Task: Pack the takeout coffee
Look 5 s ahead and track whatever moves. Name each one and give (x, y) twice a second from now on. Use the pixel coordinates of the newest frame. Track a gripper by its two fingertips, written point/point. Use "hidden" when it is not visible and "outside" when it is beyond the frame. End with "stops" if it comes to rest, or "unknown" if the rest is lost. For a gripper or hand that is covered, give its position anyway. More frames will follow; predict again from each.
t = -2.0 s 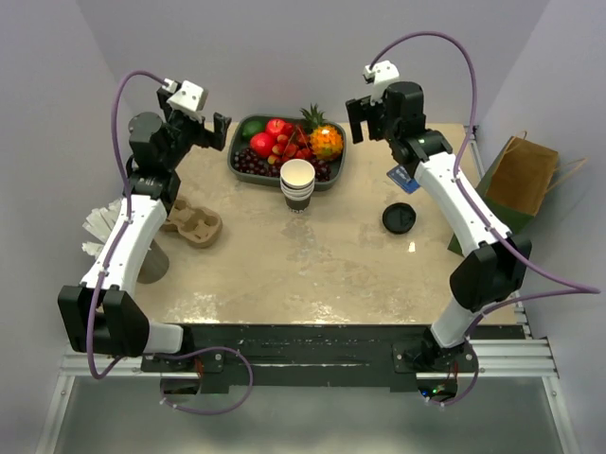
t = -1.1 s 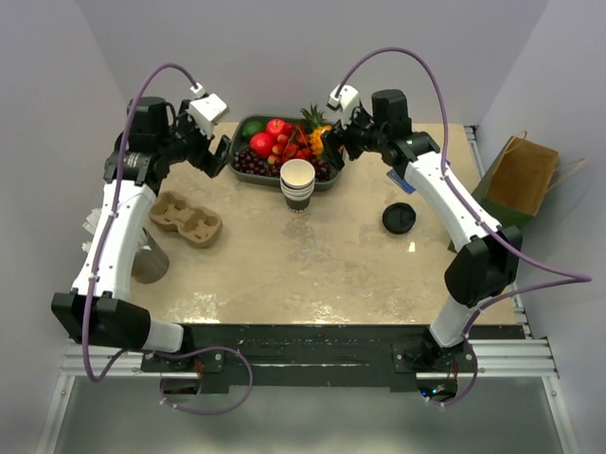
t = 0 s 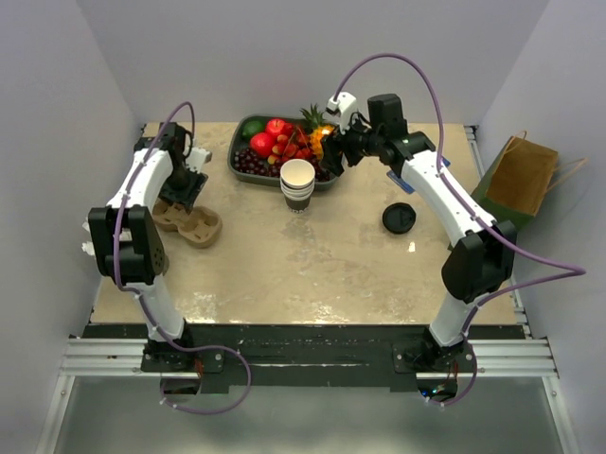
single paper coffee cup: (297, 180) (297, 180) (297, 180) (297, 180) (297, 180) (297, 180) (294, 177) (288, 169) (287, 172) (288, 169) (310, 175)
robot's left gripper: (173, 205)/(190, 212) (188, 195)/(204, 201) (193, 192)/(210, 197) (193, 190)/(210, 196) (193, 190)/(210, 196) (193, 190)/(210, 196) (195, 190)/(211, 196) (204, 190)/(220, 195) (256, 190)/(267, 194) (268, 187)/(277, 190) (252, 177)/(262, 187)
robot's right gripper: (321, 165)/(339, 145) (321, 164)/(338, 148) (307, 160)/(320, 154) (306, 160)/(317, 156) (306, 164)/(316, 161) (308, 166)/(312, 165) (306, 164)/(307, 164) (299, 153)/(300, 153) (298, 161)/(298, 161) (295, 152)/(295, 152) (313, 134)/(314, 133)

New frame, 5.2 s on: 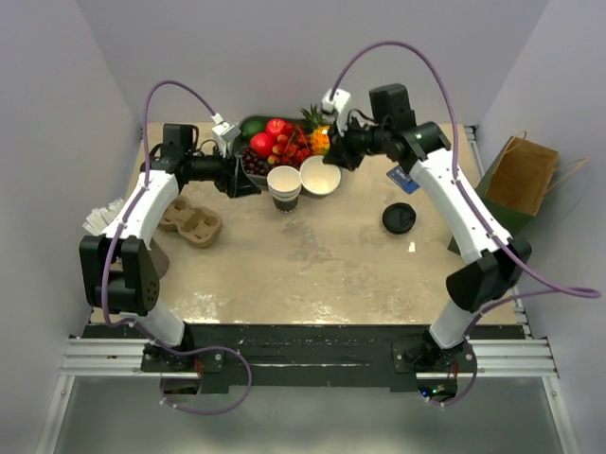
single paper coffee cup: (320, 177) (326, 235) (317, 244) stops
robot's right gripper: (324, 160)/(325, 159) (325, 220)/(325, 219) (312, 229)/(312, 227) (311, 230)/(310, 224) (348, 200)/(349, 190) (403, 226)/(401, 219) (412, 229)/(408, 222) (411, 228)/(408, 222) (412, 230)/(409, 224) (410, 229)/(408, 225) (409, 224)/(409, 224)

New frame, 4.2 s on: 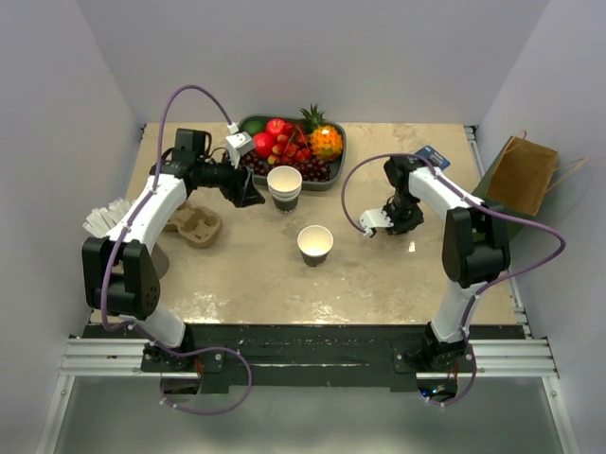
black plastic cup lid: (399, 218) (399, 215) (400, 213) (378, 182) (344, 177) (329, 201) (324, 218) (318, 235) stops
robot's left gripper: (254, 186)/(265, 200) (254, 187)/(265, 201) (254, 187)/(265, 201) (256, 186)/(267, 200) (269, 194)/(280, 217) (278, 194)/(289, 220) (288, 197)/(300, 221) (294, 202)/(304, 226) (301, 203)/(310, 227) (306, 208)/(314, 232) (309, 211)/(317, 234)
robot's right gripper: (412, 230)/(408, 225) (410, 227)/(409, 226) (407, 219)/(407, 218) (391, 194)/(391, 194) (344, 185)/(344, 185) (335, 202)/(335, 202) (327, 224)/(326, 224) (323, 228)/(323, 228) (325, 228)/(325, 229) (328, 226)/(328, 229) (331, 225)/(331, 228)

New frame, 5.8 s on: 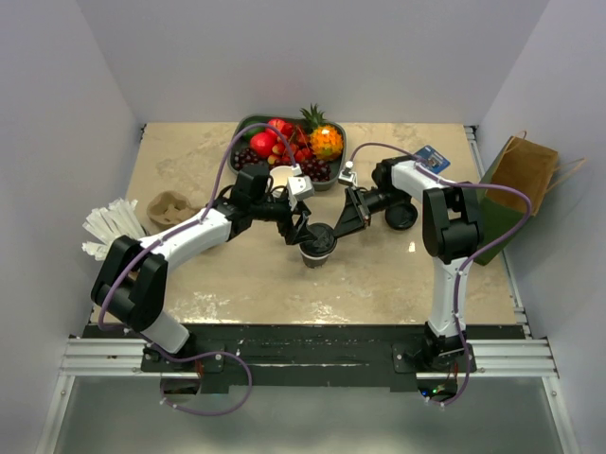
single paper coffee cup: (317, 248) (316, 248) (315, 249) (314, 249) (311, 250) (309, 252) stops
black plastic cup lid: (318, 239) (318, 240) (318, 240) (316, 241) (313, 244) (310, 246) (308, 247) stops
robot's left gripper: (311, 214)/(318, 237) (312, 217)/(318, 239) (313, 221)/(318, 242) (312, 224)/(316, 243) (308, 226)/(313, 245) (301, 225)/(309, 244) (299, 225)/(307, 245) (296, 227)/(305, 246) (293, 229)/(301, 248) (290, 227)/(300, 246) (288, 224)/(297, 243)
robot's right gripper: (333, 233)/(334, 236) (333, 234)/(334, 236) (333, 235)/(334, 237) (329, 238)/(331, 240) (328, 238)/(329, 239) (325, 240)/(326, 241) (322, 237)/(324, 237) (318, 238)/(320, 238) (318, 239)/(320, 239) (316, 236)/(318, 236) (316, 234)/(320, 232)

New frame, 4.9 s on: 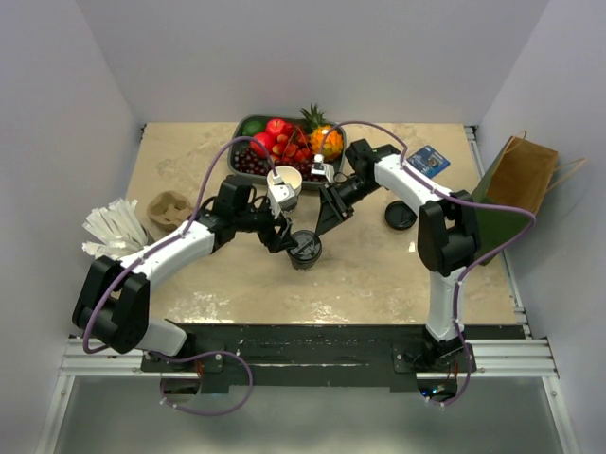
robot's left gripper: (288, 224)/(297, 243) (289, 223)/(299, 242) (287, 222)/(296, 240) (286, 223)/(295, 241) (285, 224)/(294, 238) (287, 223)/(296, 238) (285, 223)/(293, 236) (283, 238)/(292, 249) stops
robot's right gripper: (316, 234)/(320, 232) (312, 230)/(319, 225) (308, 231)/(313, 224) (304, 237)/(308, 231) (304, 238)/(306, 235) (302, 237)/(304, 235) (303, 234)/(305, 233) (302, 235)/(306, 233) (305, 240)/(308, 238) (307, 243)/(310, 242) (308, 244)/(311, 243)

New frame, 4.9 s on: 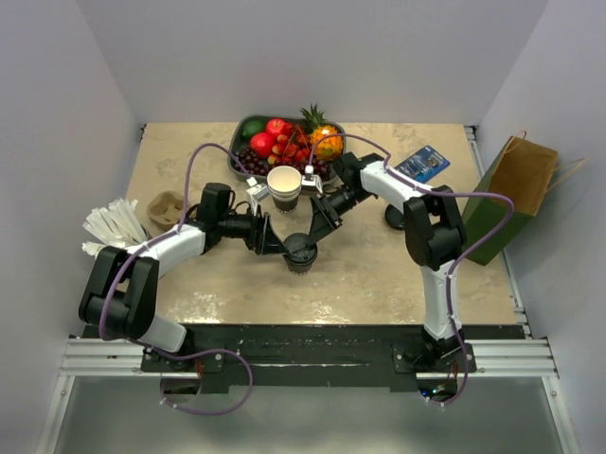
robot's left gripper: (281, 242)/(288, 250) (281, 243)/(289, 250) (283, 244)/(291, 249) (284, 245)/(291, 249) (284, 240)/(291, 244) (282, 236)/(289, 236) (282, 239)/(289, 238) (282, 237)/(290, 236) (279, 236)/(288, 239) (276, 230)/(287, 236) (267, 193)/(280, 207)
robot's right gripper: (308, 244)/(310, 242) (312, 249)/(314, 248) (314, 249)/(316, 249) (313, 250)/(316, 252) (313, 250)/(315, 252) (312, 248)/(315, 250) (312, 248)/(315, 250) (311, 247)/(315, 248) (310, 244)/(315, 244) (310, 237)/(315, 235) (327, 200)/(339, 186)

